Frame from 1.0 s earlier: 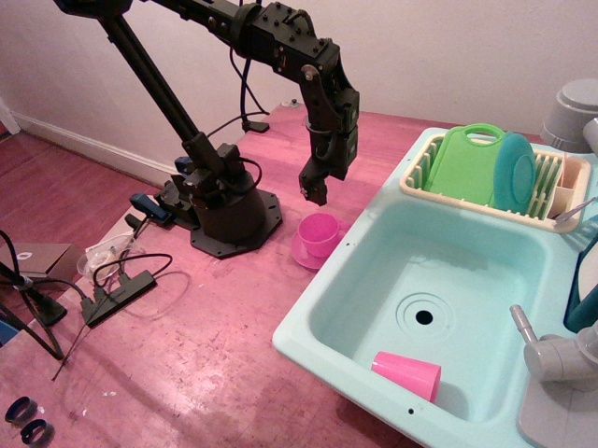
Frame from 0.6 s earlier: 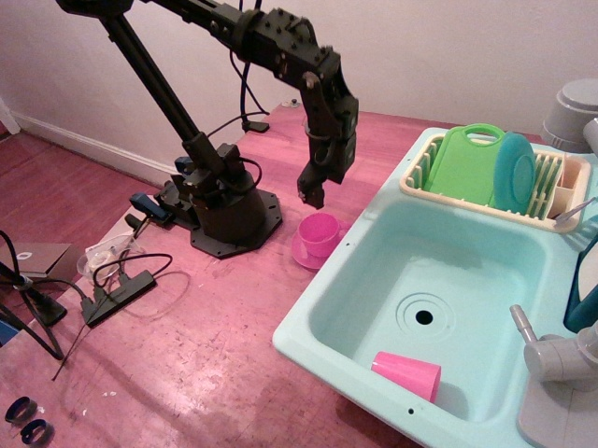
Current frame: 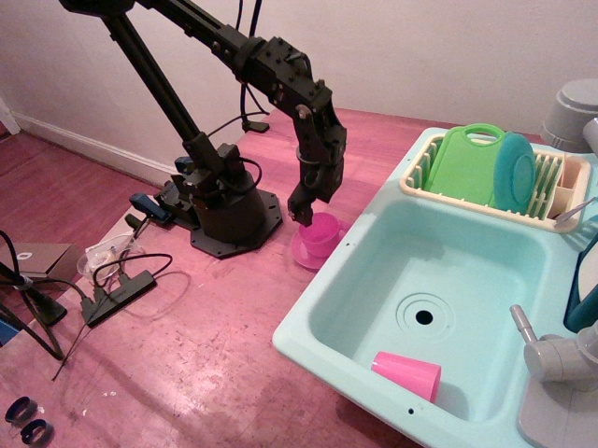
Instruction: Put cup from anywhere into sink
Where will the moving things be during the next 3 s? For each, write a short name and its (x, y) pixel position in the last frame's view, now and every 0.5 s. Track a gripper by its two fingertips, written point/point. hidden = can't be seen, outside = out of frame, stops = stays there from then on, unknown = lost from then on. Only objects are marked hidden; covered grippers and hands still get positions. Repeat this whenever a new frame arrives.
pink teacup with handle: (320, 234) (317, 238) (307, 247) (314, 214) (349, 144) (430, 224) (408, 264)
black robot gripper: (300, 223)/(319, 195) (300, 243)/(318, 218) (303, 243)/(311, 232) (308, 208)/(314, 200) (341, 130)/(347, 121) (423, 217)/(428, 207) (401, 262)/(407, 252)

